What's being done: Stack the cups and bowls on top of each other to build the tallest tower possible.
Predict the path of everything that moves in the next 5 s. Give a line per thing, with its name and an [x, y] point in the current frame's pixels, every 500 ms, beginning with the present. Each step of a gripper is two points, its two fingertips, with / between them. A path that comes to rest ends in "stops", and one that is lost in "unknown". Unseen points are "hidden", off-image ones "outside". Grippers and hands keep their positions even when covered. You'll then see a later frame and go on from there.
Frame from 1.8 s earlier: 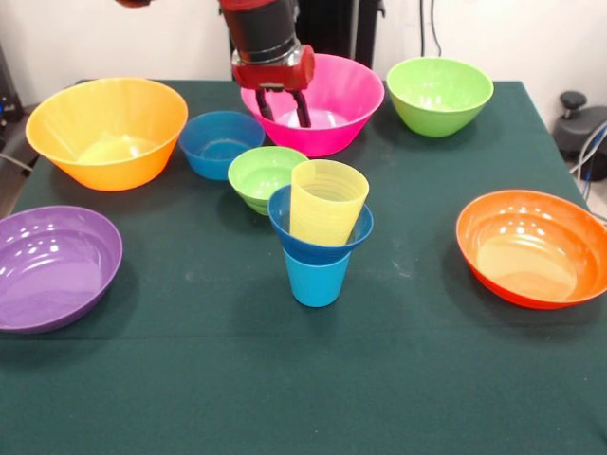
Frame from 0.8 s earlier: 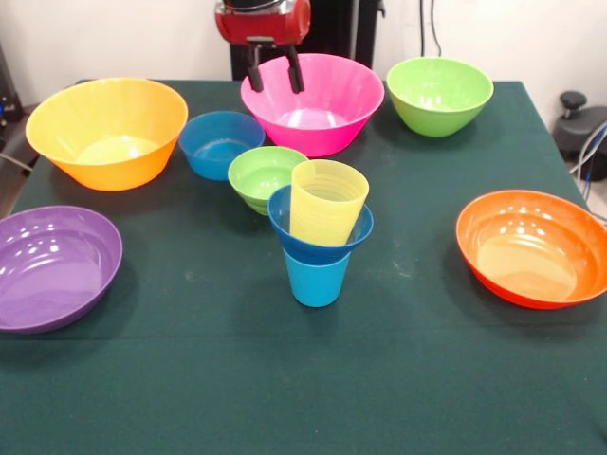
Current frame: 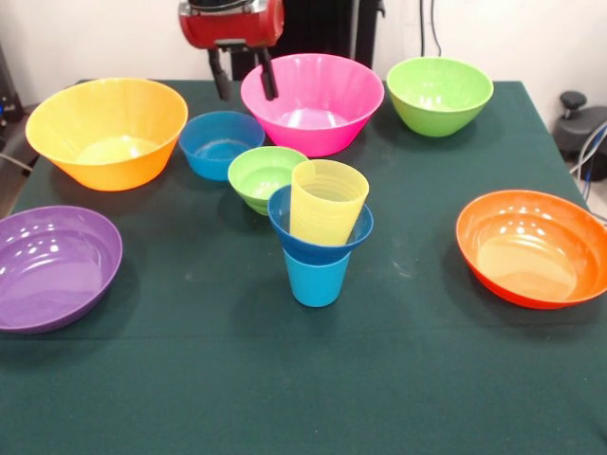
small green bowl: [268, 179] [268, 179] [268, 179] [268, 179] [268, 179] [268, 179] [268, 179] [268, 179] [268, 180] [252, 183] [236, 186]
gripper: [267, 98]/[234, 98] [252, 115]/[219, 116] [257, 142]/[224, 144] [266, 167]/[234, 170] [273, 174]/[242, 178] [275, 174]/[244, 179] [274, 175]/[243, 179] [267, 174]/[236, 178] [243, 177]/[213, 180] [226, 185]/[197, 188] [231, 189]/[203, 192]

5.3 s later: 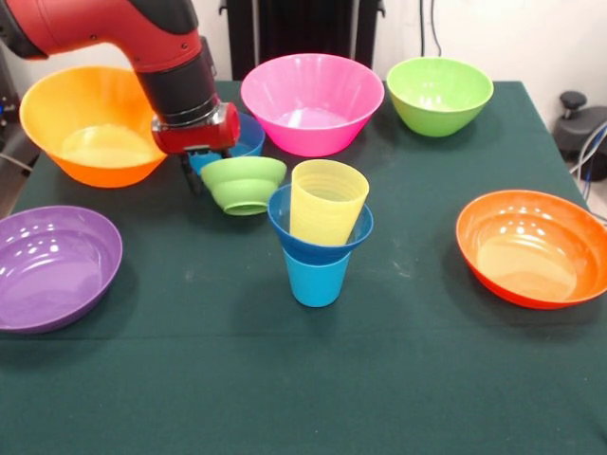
small green bowl: [243, 184] [233, 185] [217, 184] [193, 187] [178, 192] [175, 193] [176, 193] [176, 192] [174, 194] [166, 195] [175, 189]
large yellow-orange bowl: [101, 125] [90, 135] stops
small translucent blue bowl: [221, 145] [230, 136] [235, 137] stops
large pink bowl: [312, 103] [320, 97] stops
gripper: [233, 187]/[205, 190] [260, 170]/[232, 174] [296, 172]/[267, 178] [308, 183]/[278, 189] [285, 178]/[254, 182] [249, 165]/[216, 167] [235, 156]/[201, 157] [242, 169]/[210, 171] [244, 180]/[212, 182] [225, 176]/[193, 176] [220, 154]/[186, 154]

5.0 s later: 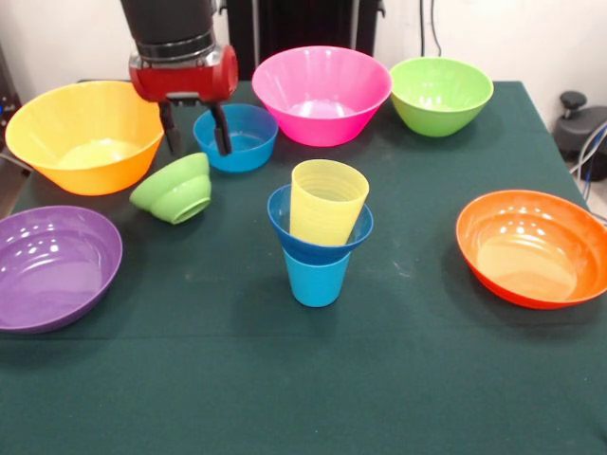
gripper: [220, 154]/[186, 154] [235, 139]/[199, 139] [260, 149]/[226, 150] [263, 157]/[231, 158] [247, 154]/[215, 155] [236, 142]/[204, 142] [236, 139]/[203, 139] [235, 147]/[203, 146] [236, 156]/[205, 156] [237, 160]/[206, 159] [234, 163]/[203, 163]

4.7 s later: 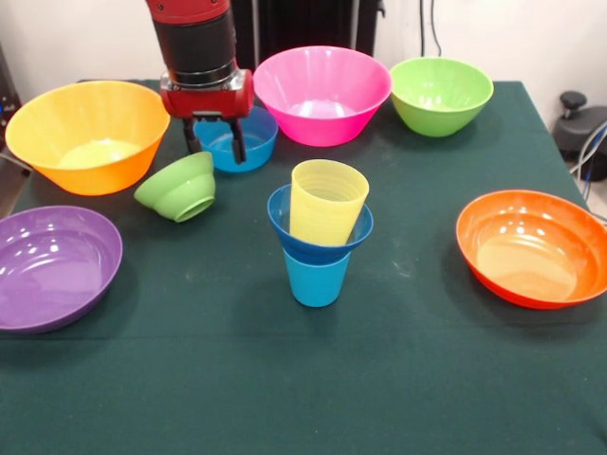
small green bowl: [177, 187] [177, 187] [182, 188] [201, 191] [215, 195] [215, 197] [216, 196] [217, 199] [219, 207] [215, 213] [211, 218]
gripper: [236, 161]/[205, 161] [234, 166]/[202, 167] [236, 178]/[204, 179] [259, 195]/[228, 198] [249, 204]/[249, 204] [243, 208]/[243, 208] [238, 207]/[238, 207] [232, 204]/[232, 204] [211, 204]/[211, 204] [183, 212]/[183, 212] [206, 217]/[206, 217]

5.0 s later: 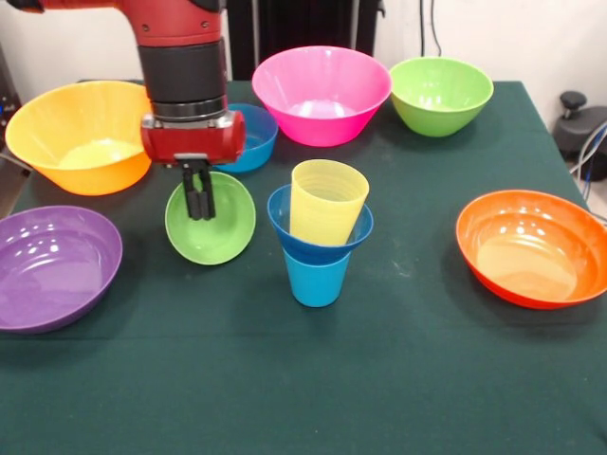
small green bowl: [211, 218] [215, 215] [204, 204] [185, 198] [181, 204] stops
gripper: [205, 217]/[205, 217] [233, 216]/[233, 216] [198, 184]/[198, 184] [159, 163]/[159, 163] [174, 164]/[174, 164] [194, 169]/[194, 169] [206, 169]/[206, 169] [205, 167]/[198, 166] [225, 171]/[193, 167] [242, 177]/[209, 174] [241, 191]/[207, 188]

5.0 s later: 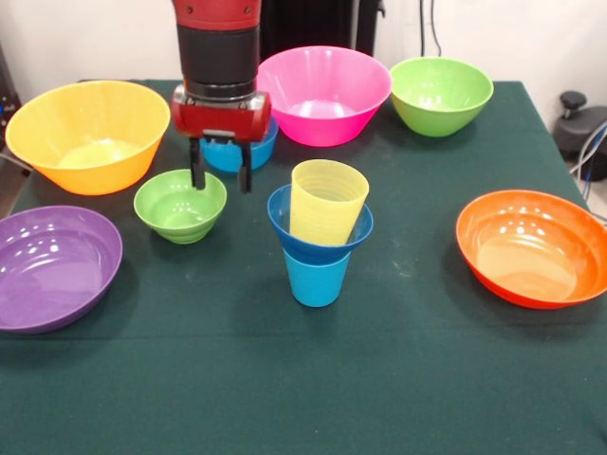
small green bowl: [180, 205] [180, 205] [179, 207] [179, 219] [174, 225] [174, 217] [160, 184] [111, 134] [55, 89] [84, 70] [213, 83]
gripper: [242, 188]/[208, 185] [231, 217]/[197, 214] [229, 237]/[196, 233] [236, 240]/[212, 238] [217, 234]/[216, 234] [217, 230]/[217, 230] [212, 200]/[212, 200] [165, 155]/[165, 155] [99, 113]/[99, 113] [110, 94]/[110, 94] [262, 97]/[262, 97]

